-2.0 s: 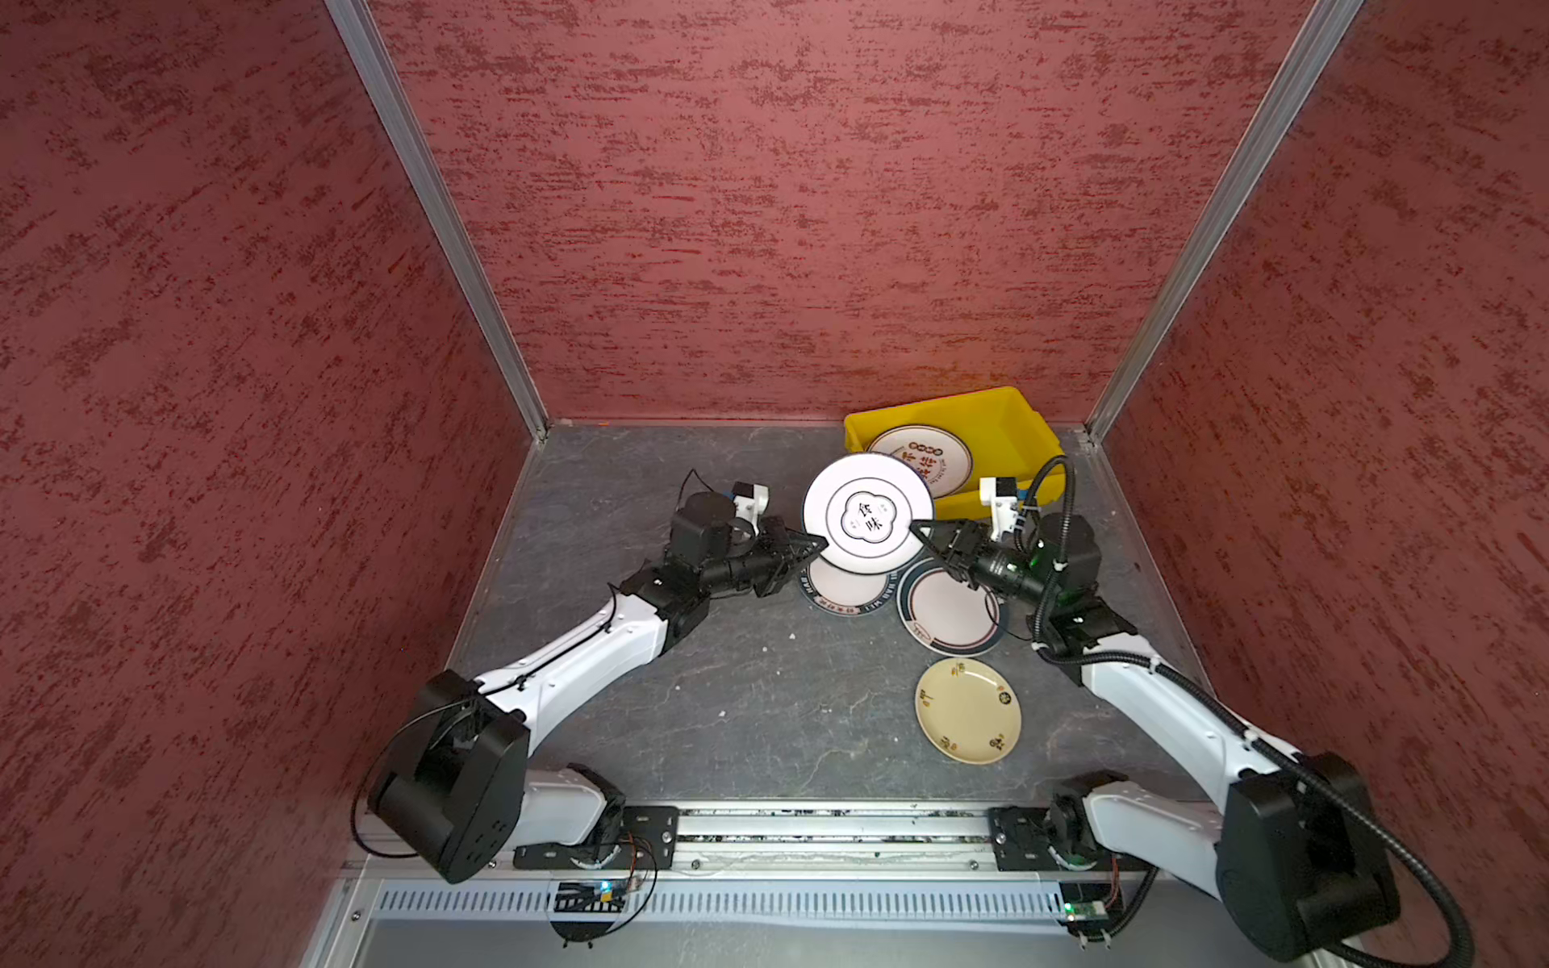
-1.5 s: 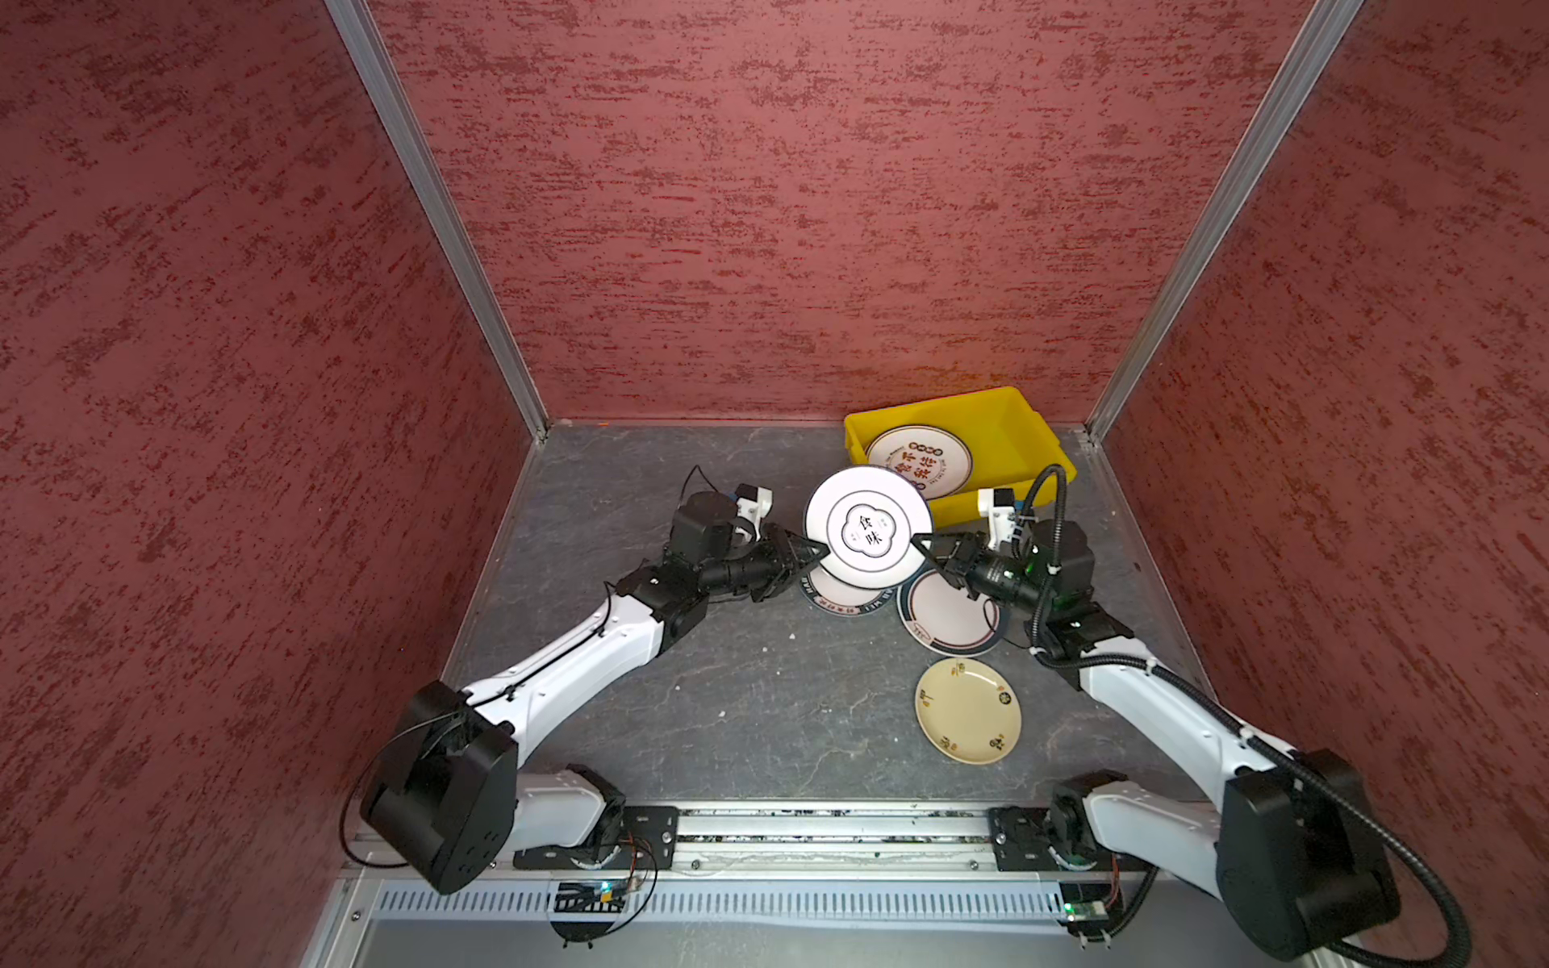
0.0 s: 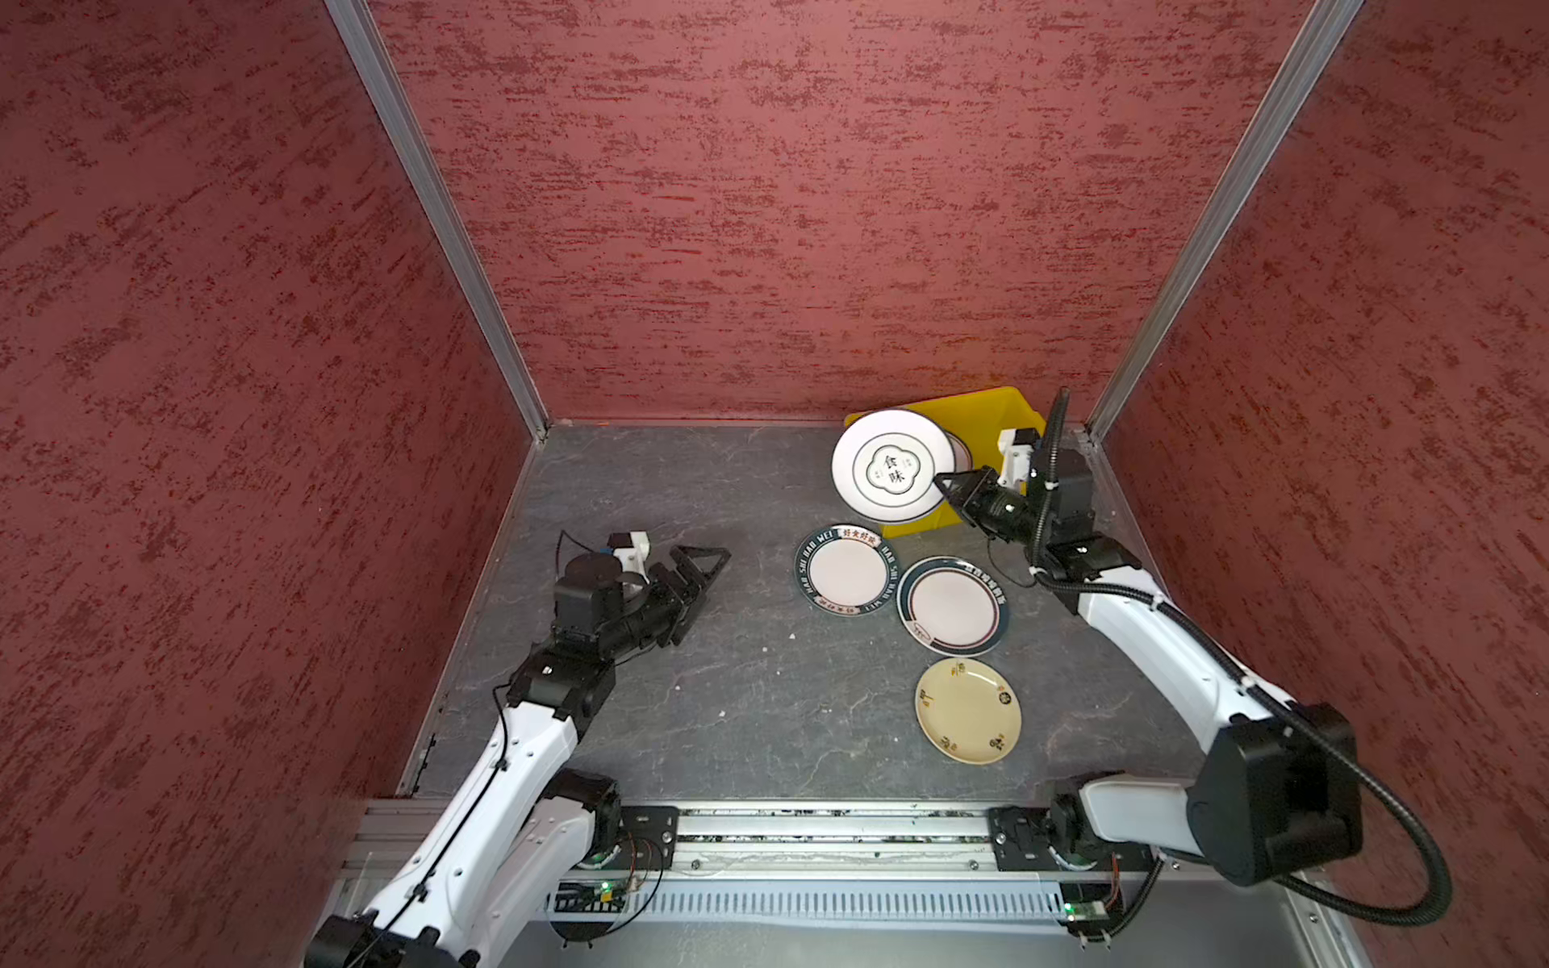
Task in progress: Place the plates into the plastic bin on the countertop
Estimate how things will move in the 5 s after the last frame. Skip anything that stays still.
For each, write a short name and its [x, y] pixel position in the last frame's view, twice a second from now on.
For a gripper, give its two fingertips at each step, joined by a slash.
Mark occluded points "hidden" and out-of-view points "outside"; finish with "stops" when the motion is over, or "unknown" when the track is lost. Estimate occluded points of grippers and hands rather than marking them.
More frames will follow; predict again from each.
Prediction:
robot's left gripper: [707, 595]/[728, 554] [697, 616]/[714, 573] [698, 621]/[715, 578] [700, 624]/[717, 579] [707, 629]/[725, 584] [726, 625]/[747, 581] [733, 623]/[754, 581] [745, 621]/[768, 578] [755, 614]/[778, 572] stops
robot's right gripper: [939, 478]/[940, 478] [961, 453]/[962, 454] [958, 469]/[959, 470] [948, 436]/[980, 470] [1006, 473]/[1053, 506] [986, 594]/[1033, 629] [980, 631]/[1027, 669] [974, 659]/[1019, 701] [975, 668]/[1022, 711] [972, 675]/[1020, 717] [970, 691]/[998, 718]

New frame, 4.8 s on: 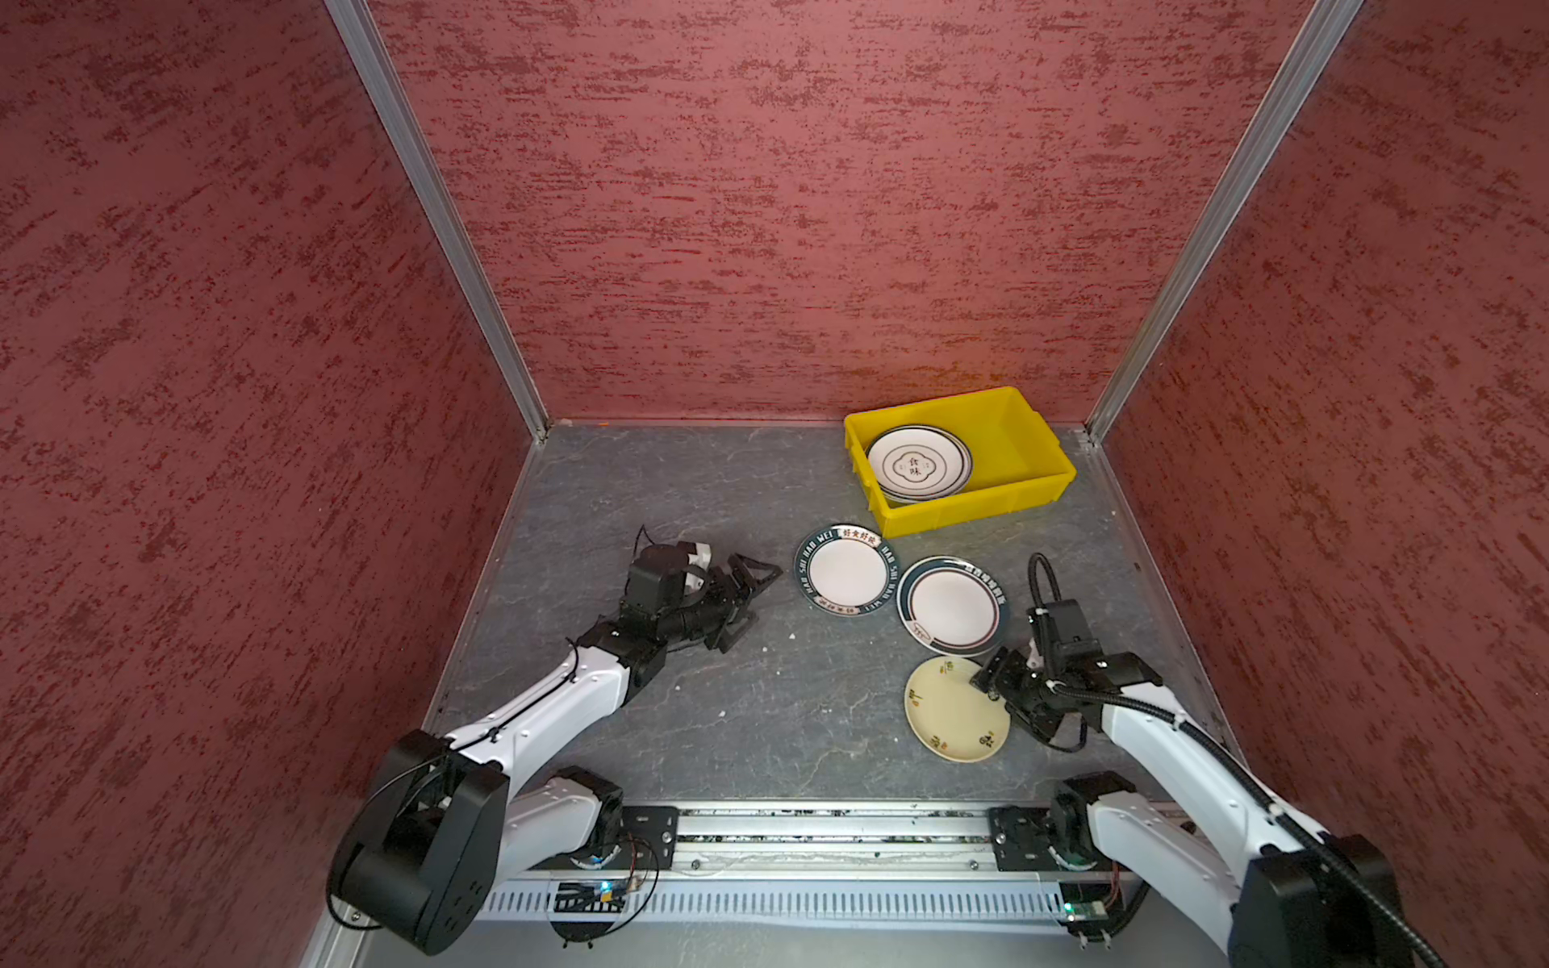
cream plate: [956, 709] [943, 705] [929, 702] [927, 688] [925, 677] [923, 669] [911, 644] [903, 608] [905, 528] [906, 455] [921, 438]
robot's left gripper: [757, 614]/[780, 571] [754, 613]/[776, 570] [754, 613]/[775, 569] [754, 614]/[776, 570] [754, 615]/[775, 571] [753, 617]/[775, 573] [747, 618]/[768, 575] [743, 620]/[764, 577] [744, 616]/[764, 574] [742, 604]/[760, 563] [736, 578]/[752, 547]
robot's right gripper: [971, 683]/[1007, 715] [965, 696]/[986, 719] [968, 711]/[975, 719] [966, 703]/[968, 704] [966, 699]/[967, 701] [965, 695]/[967, 696] [951, 672]/[952, 673] [942, 635]/[943, 636] [942, 554]/[942, 555] [944, 474]/[945, 475] [965, 459]/[965, 460]

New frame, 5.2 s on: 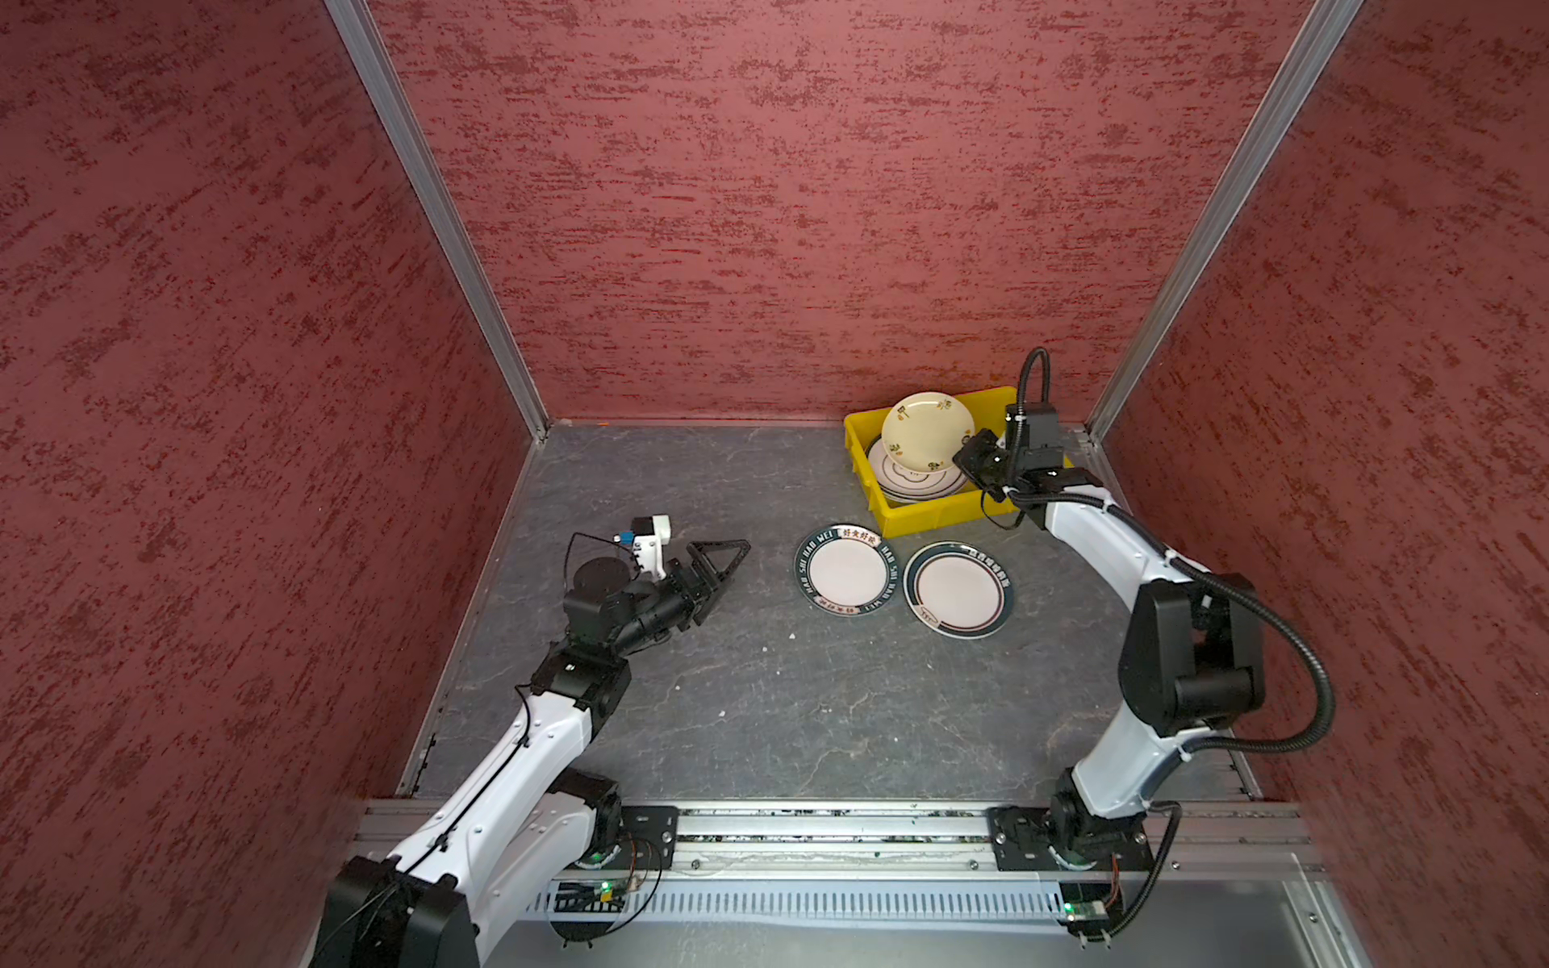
robot's left gripper: [731, 575]/[747, 545] [717, 575]/[733, 546] [717, 578]/[733, 548] [717, 581]/[733, 550] [720, 587]/[740, 555] [739, 592]/[764, 563] [762, 614]/[793, 584] [763, 623]/[789, 593] [794, 593]/[806, 572] stops
robot's right gripper: [963, 454]/[964, 455] [950, 472]/[952, 473] [947, 462]/[948, 462] [943, 431]/[982, 462] [989, 449]/[1037, 479] [1012, 534]/[1060, 569] [985, 591]/[1026, 627] [965, 597]/[994, 631] [955, 595]/[977, 627] stops

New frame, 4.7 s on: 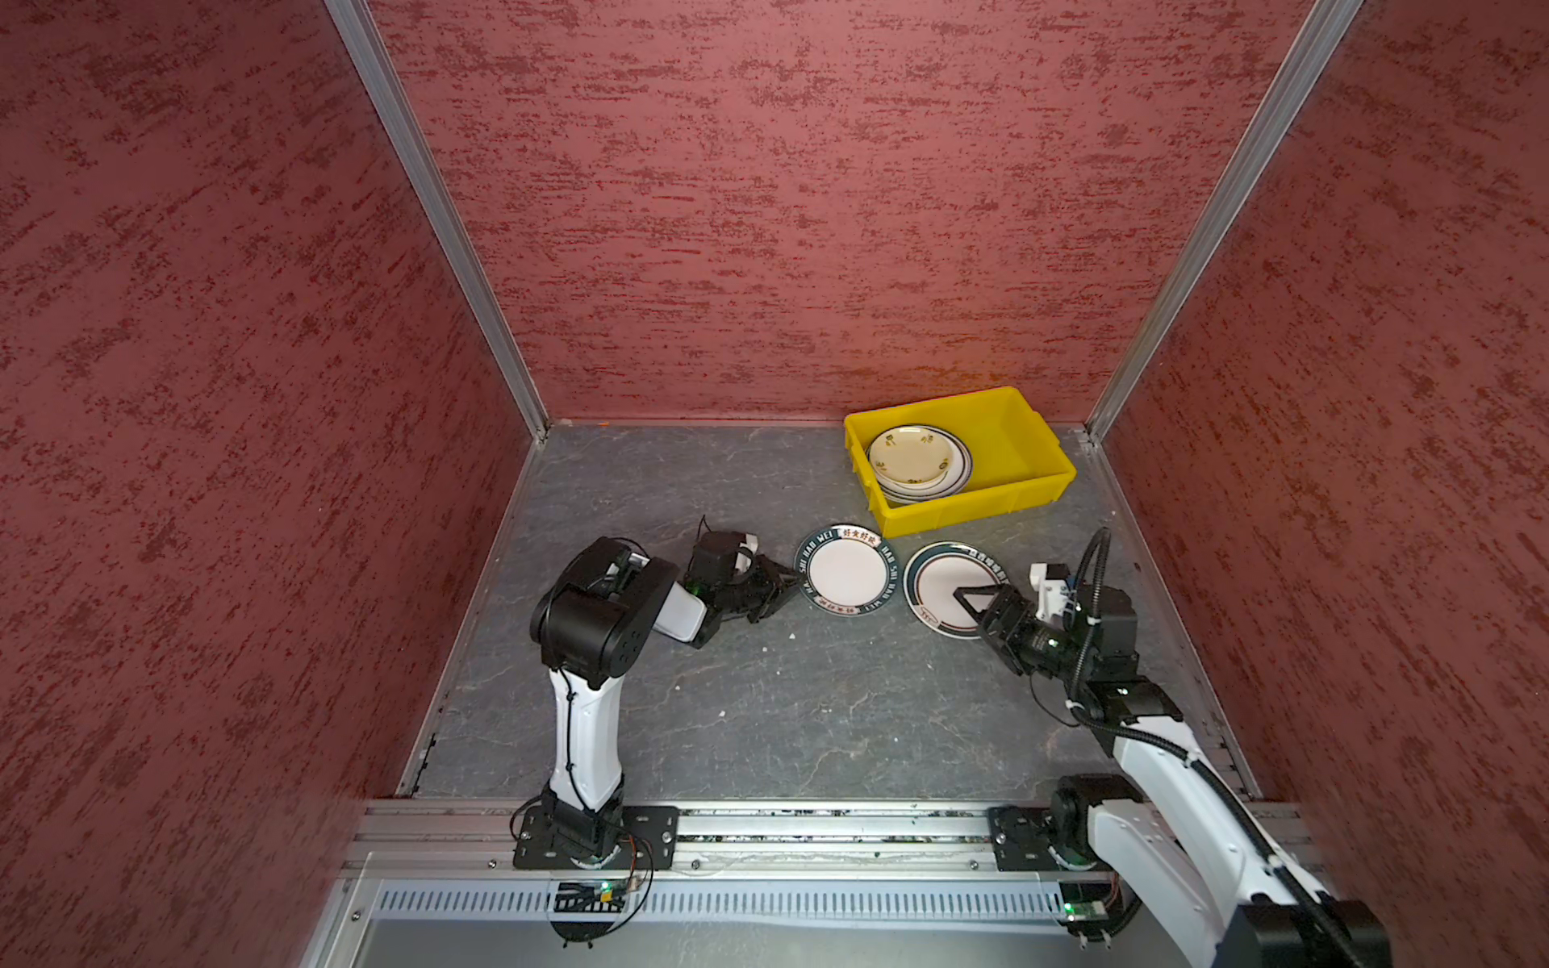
plate with lettered green rim: [847, 569] [844, 569] [840, 569] [814, 561] [806, 552] [817, 559] [839, 569] [837, 569] [834, 572] [831, 572] [823, 554]
robot's left gripper: [801, 585]/[805, 578] [803, 583]/[805, 580] [797, 585]/[798, 584] [770, 583]/[771, 581] [754, 566]/[754, 564] [766, 577]/[767, 575] [791, 582]/[792, 580] [787, 587]/[788, 586] [772, 593]/[783, 577] [750, 597]/[772, 562] [740, 602]/[762, 565]
robot's right gripper: [956, 592]/[977, 625] [955, 592]/[974, 624] [953, 594]/[971, 625] [953, 596]/[970, 627] [954, 588]/[969, 620] [908, 571]/[925, 600] [875, 550]/[887, 566] [878, 568]/[879, 569] [875, 572]/[876, 573] [871, 569]/[872, 570] [867, 551]/[868, 552]

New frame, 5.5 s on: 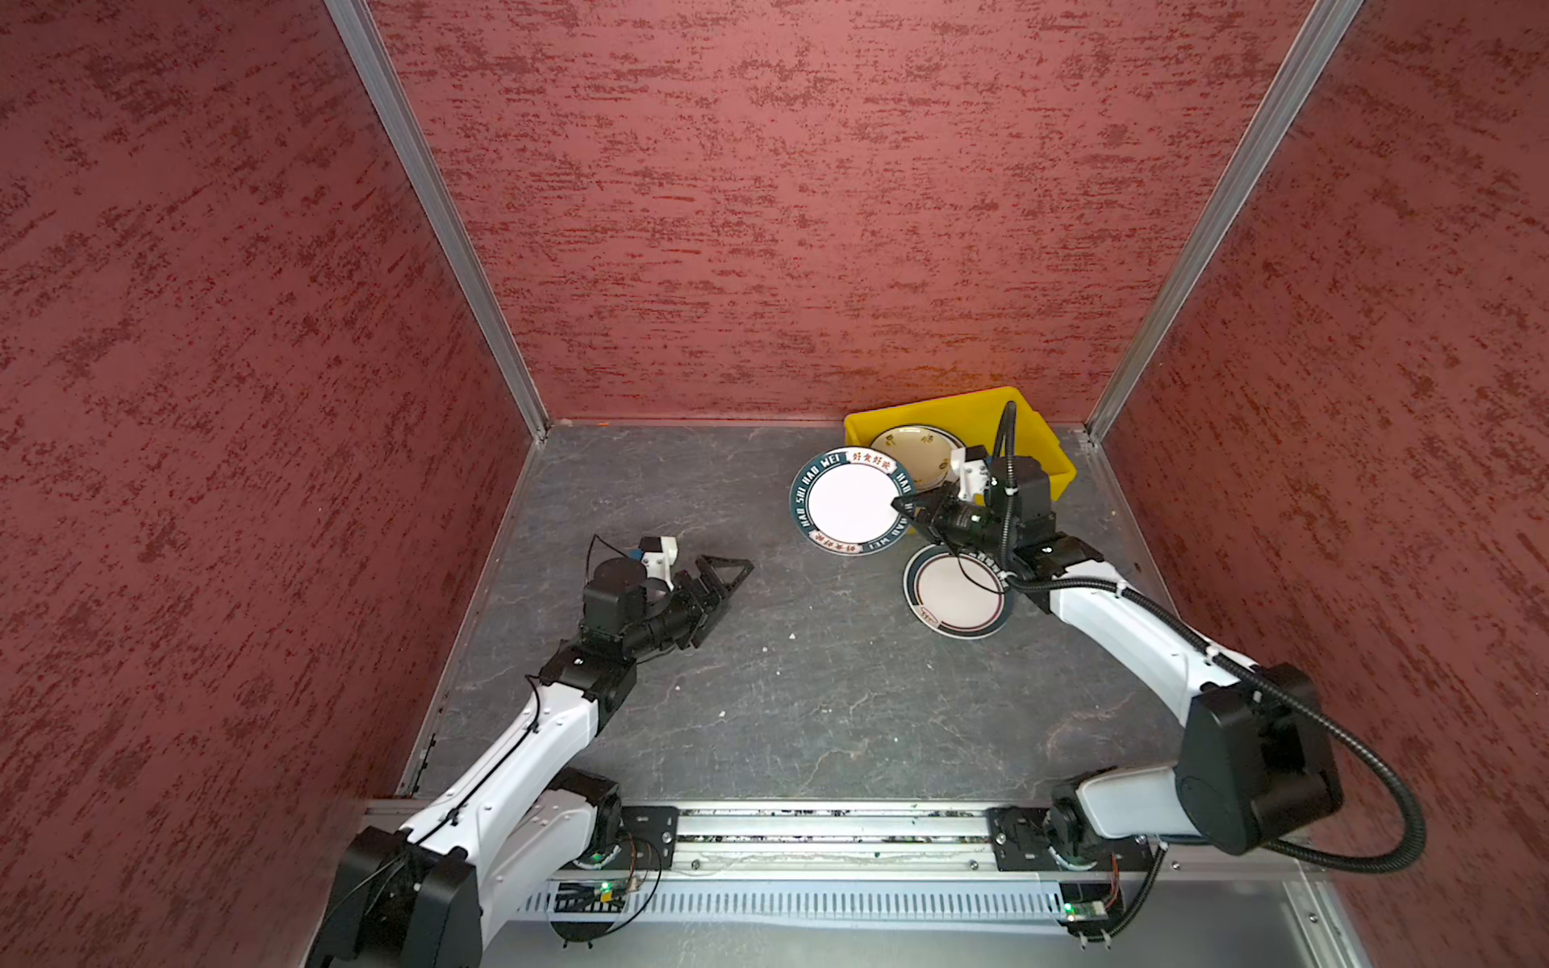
plate with lettered green rim: [852, 501] [908, 474] [915, 448] [917, 443] [917, 453] stops
robot's left gripper: [729, 601]/[750, 566] [721, 601]/[742, 565] [718, 603]/[740, 566] [717, 605]/[738, 567] [718, 607]/[739, 569] [719, 609]/[740, 570] [720, 610]/[740, 571] [719, 613]/[738, 573] [718, 617]/[736, 576] [722, 619]/[739, 579] [749, 637]/[772, 600]
robot's right gripper: [895, 502]/[896, 503] [942, 486]/[943, 487] [952, 461]/[953, 463] [959, 446]/[960, 448] [954, 456]/[955, 457] [951, 456]/[953, 457] [941, 440]/[964, 467] [951, 439]/[982, 469] [982, 440]/[1020, 471] [1040, 463]/[1081, 500] [1022, 575]/[1059, 615]

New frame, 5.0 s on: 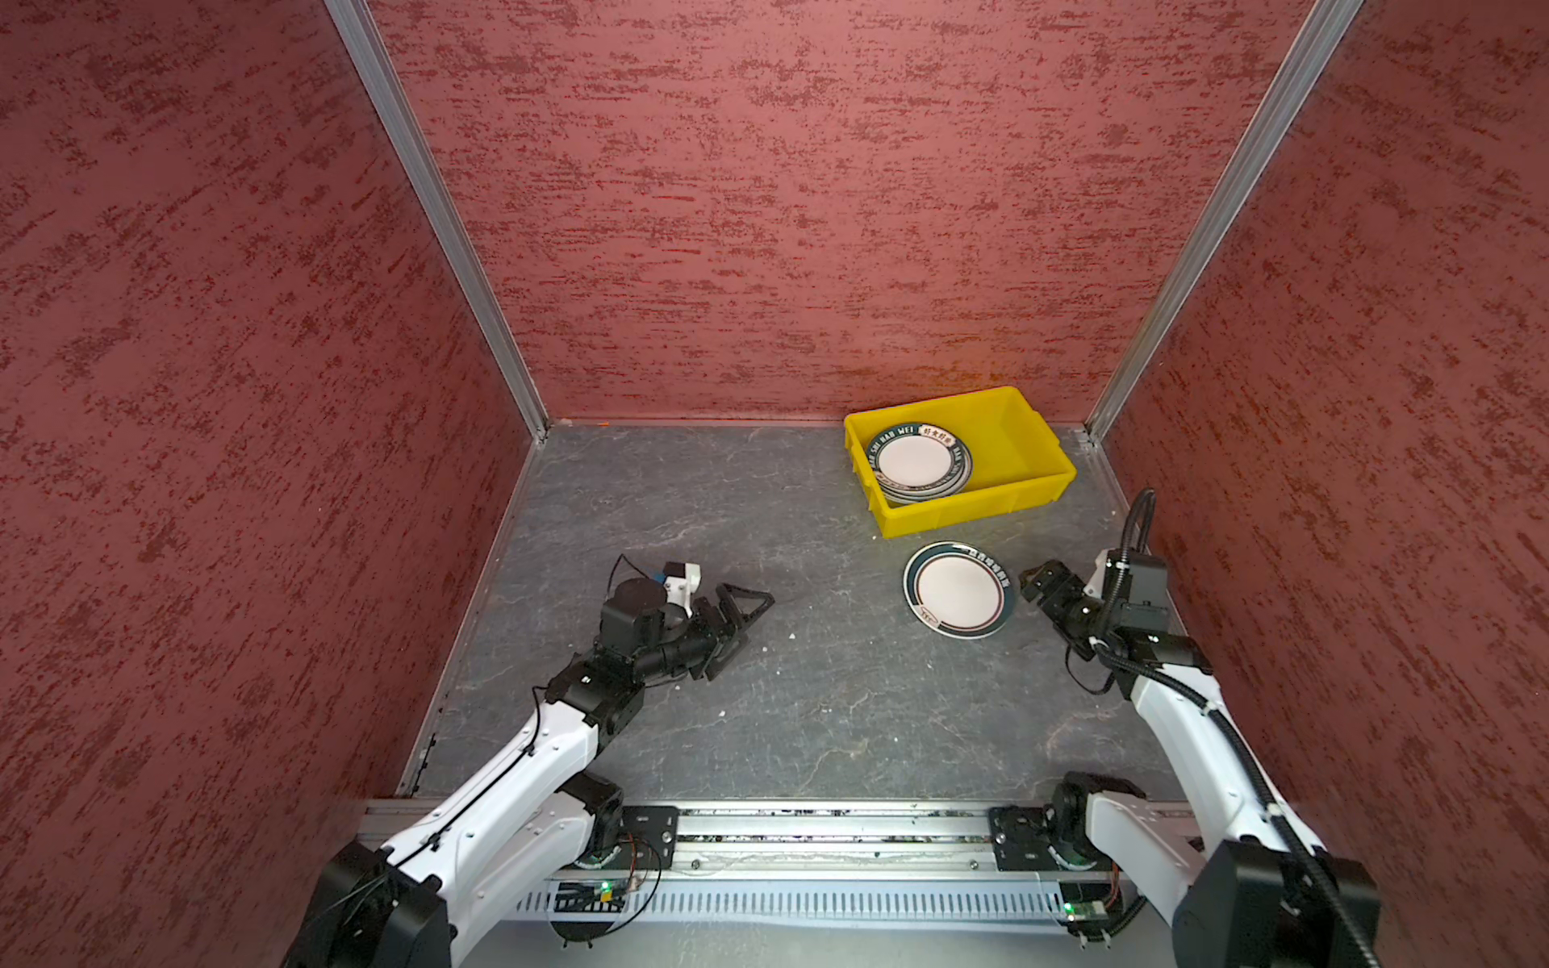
plate with green and red rings: [959, 588] [959, 588] [959, 588] [959, 588] [954, 583] [954, 583] [959, 590] [951, 583] [959, 517] [961, 484] [961, 474]
robot's left gripper: [749, 637]/[772, 600] [757, 647]/[783, 611] [752, 655]/[777, 618] [749, 658]/[776, 619] [750, 659]/[777, 620] [757, 647]/[785, 608] [763, 645]/[792, 607] [781, 647]/[808, 610] [806, 624]/[829, 590] [801, 616]/[825, 589] [760, 601]/[787, 582]
robot's right gripper: [1022, 575]/[1059, 614] [998, 610]/[1025, 646] [990, 624]/[1001, 646] [991, 623]/[995, 632] [995, 615]/[996, 616] [996, 612]/[996, 613] [1001, 616]/[1002, 617] [997, 612]/[997, 613] [1008, 551]/[1009, 551] [1011, 509]/[1011, 510] [1003, 499]/[1003, 500]

